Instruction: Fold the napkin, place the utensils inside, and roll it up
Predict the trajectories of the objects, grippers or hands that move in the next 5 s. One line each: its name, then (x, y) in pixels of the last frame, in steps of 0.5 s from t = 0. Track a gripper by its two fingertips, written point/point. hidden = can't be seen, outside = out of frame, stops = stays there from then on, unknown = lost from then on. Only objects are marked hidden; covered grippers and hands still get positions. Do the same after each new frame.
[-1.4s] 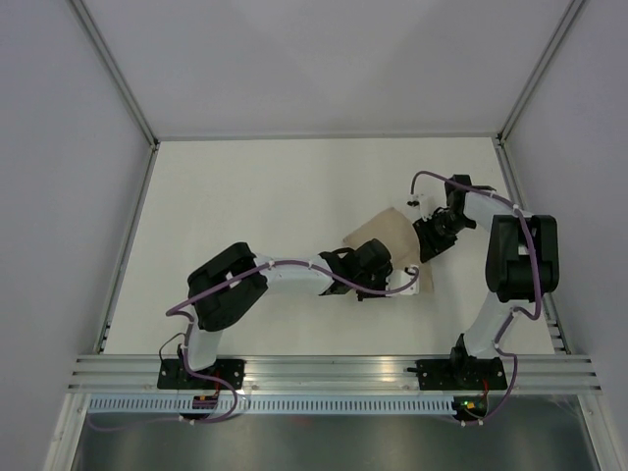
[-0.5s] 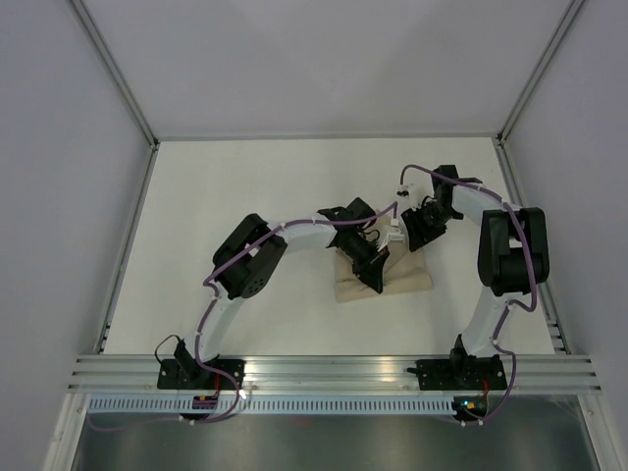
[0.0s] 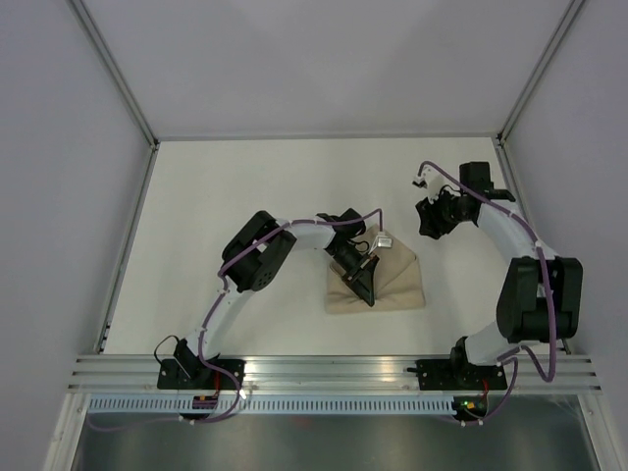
beige cloth napkin: (375, 278) (374, 277) (374, 276) (374, 275) (373, 273) (372, 272) (370, 269) (356, 259) (342, 248) (337, 249) (331, 255)
robot's left gripper: (372, 305)/(373, 306) (372, 304)/(372, 304) (371, 303)/(371, 303) (370, 302)/(371, 302) (370, 300)/(371, 300) (369, 297)/(370, 297) (369, 296)/(369, 296) (361, 285)/(362, 284) (345, 267)/(346, 266) (339, 245)/(343, 244) (273, 185)/(277, 184)
robot's right gripper: (420, 232)/(428, 223) (403, 286)/(405, 272) (388, 316)/(386, 301) (378, 309)/(377, 296) (377, 310)/(376, 298) (375, 306)/(374, 293) (374, 297)/(374, 297) (366, 287)/(366, 287) (351, 270)/(351, 270) (348, 273)/(348, 273) (342, 277)/(342, 277)

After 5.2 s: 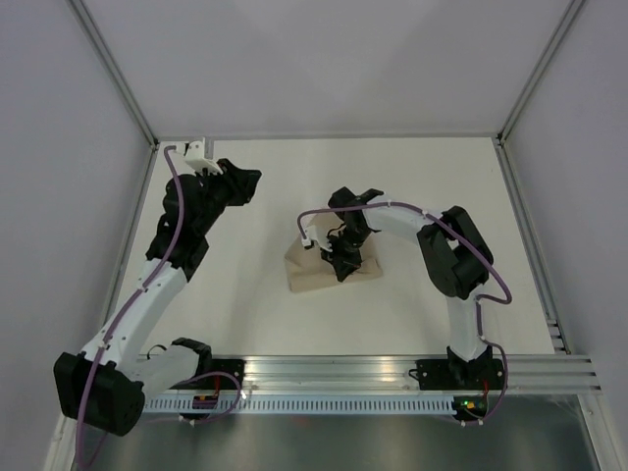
beige cloth napkin: (331, 258) (338, 268) (345, 278) (345, 278) (345, 278) (345, 278) (346, 277) (346, 274) stops
robot's left gripper: (254, 172)/(260, 172) (313, 230)/(321, 239) (334, 272)/(339, 285) (340, 292)/(343, 306) (341, 288)/(344, 301) (341, 294)/(343, 301) (343, 293)/(344, 298) (345, 291)/(346, 295) stops
robot's right gripper: (339, 280)/(339, 280) (341, 297)/(341, 297) (345, 302)/(345, 302) (345, 302)/(345, 302) (346, 302)/(346, 302) (346, 302)/(346, 302) (347, 299)/(348, 299) (346, 277)/(350, 276) (380, 240)/(385, 236) (371, 279)/(372, 270) (357, 307)/(356, 298)

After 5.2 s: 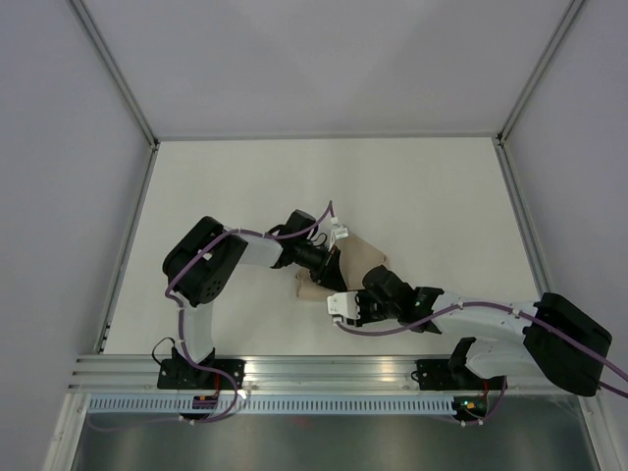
beige cloth napkin: (345, 271) (345, 271) (345, 271) (345, 271) (345, 271) (342, 270) (335, 269) (333, 270) (336, 275) (342, 282) (352, 295)
robot's left gripper: (344, 289)/(345, 291) (344, 287)/(345, 289) (344, 287)/(345, 289) (344, 288)/(345, 289) (344, 287)/(345, 289) (343, 286)/(345, 288) (336, 277)/(338, 278) (331, 235)/(334, 237) (278, 157)/(292, 160) (285, 185)/(300, 194) (339, 267)/(346, 282)
robot's right gripper: (355, 309)/(354, 298) (354, 307)/(354, 294) (356, 304)/(356, 290) (354, 308)/(352, 289) (353, 305)/(351, 286) (349, 296)/(348, 287) (342, 294)/(340, 289) (342, 299)/(340, 294) (343, 298)/(341, 294) (346, 307)/(344, 305) (353, 321)/(353, 320)

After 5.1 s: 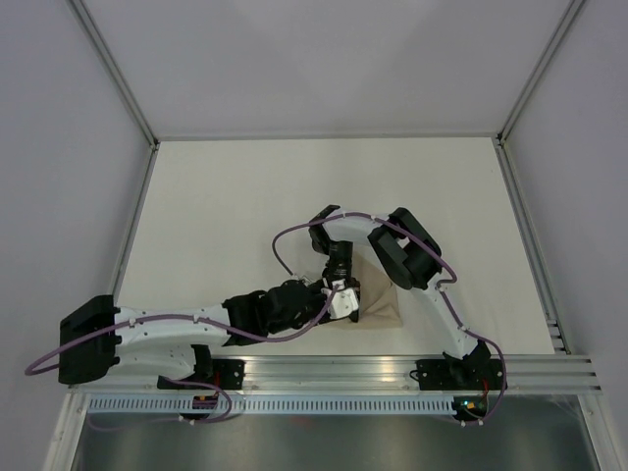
beige cloth napkin: (354, 297) (354, 297) (354, 297) (356, 296) (357, 293) stops
robot's left gripper: (342, 286)/(347, 301) (343, 318)/(346, 335) (348, 316)/(350, 333) (353, 319)/(354, 320) (357, 316)/(357, 316) (356, 314)/(356, 314) (356, 308)/(356, 308) stops
robot's right gripper: (354, 322)/(353, 320) (354, 323)/(354, 321) (354, 323)/(354, 322) (358, 321)/(358, 320) (342, 292)/(343, 285) (383, 241)/(388, 232) (396, 259)/(399, 244) (404, 295)/(401, 275) (385, 318)/(380, 297) (374, 314)/(371, 293) (376, 319)/(373, 300)

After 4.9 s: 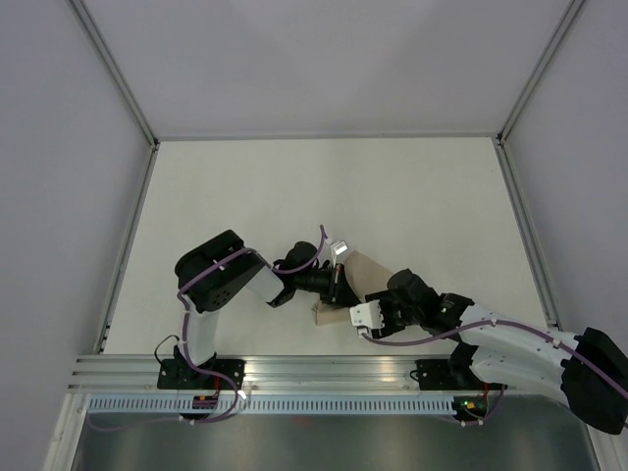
beige cloth napkin: (360, 290) (357, 291) (346, 288) (350, 290) (365, 298) (367, 299) (367, 299) (367, 300) (368, 301) (372, 300) (372, 292)
robot's left gripper: (360, 308)/(360, 308) (357, 307)/(357, 307) (341, 282)/(344, 283) (292, 193)/(298, 193) (318, 244)/(326, 251) (360, 307)/(364, 320) (375, 311)/(378, 326) (373, 305)/(377, 319) (368, 306)/(370, 315) (372, 309)/(373, 313) (371, 302)/(372, 306)
robot's right gripper: (377, 320)/(373, 301) (369, 308)/(368, 302) (361, 304)/(359, 299) (364, 301)/(363, 297) (377, 313)/(376, 312) (377, 314)/(377, 313) (378, 315)/(377, 314) (378, 315)/(377, 314) (378, 315)/(378, 314) (380, 315)/(380, 312) (376, 275)/(378, 268)

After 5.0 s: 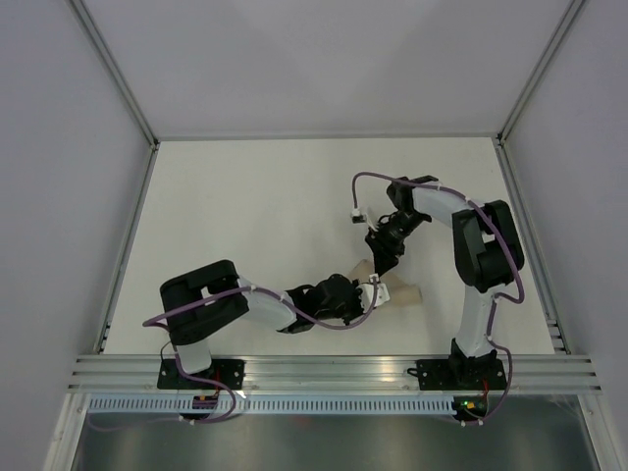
beige cloth napkin: (372, 291) (373, 292) (369, 296) (365, 298) (360, 299) (358, 299) (356, 299) (353, 299) (350, 294) (351, 289) (351, 287)
robot's left gripper: (371, 302)/(372, 306) (375, 300)/(376, 303) (371, 302)/(373, 304) (366, 303)/(368, 304) (361, 303)/(363, 303) (360, 303)/(362, 303) (358, 304)/(359, 304) (344, 281)/(350, 280) (289, 219)/(304, 219) (254, 202)/(277, 206) (305, 246)/(331, 272)
robot's right gripper: (376, 275)/(378, 268) (406, 242)/(412, 231) (400, 276)/(403, 257) (391, 314)/(389, 294) (383, 315)/(379, 295) (373, 311)/(370, 292) (365, 299)/(364, 295) (362, 300)/(362, 296) (361, 297)/(360, 293) (357, 290)/(356, 288) (356, 290)/(355, 287)

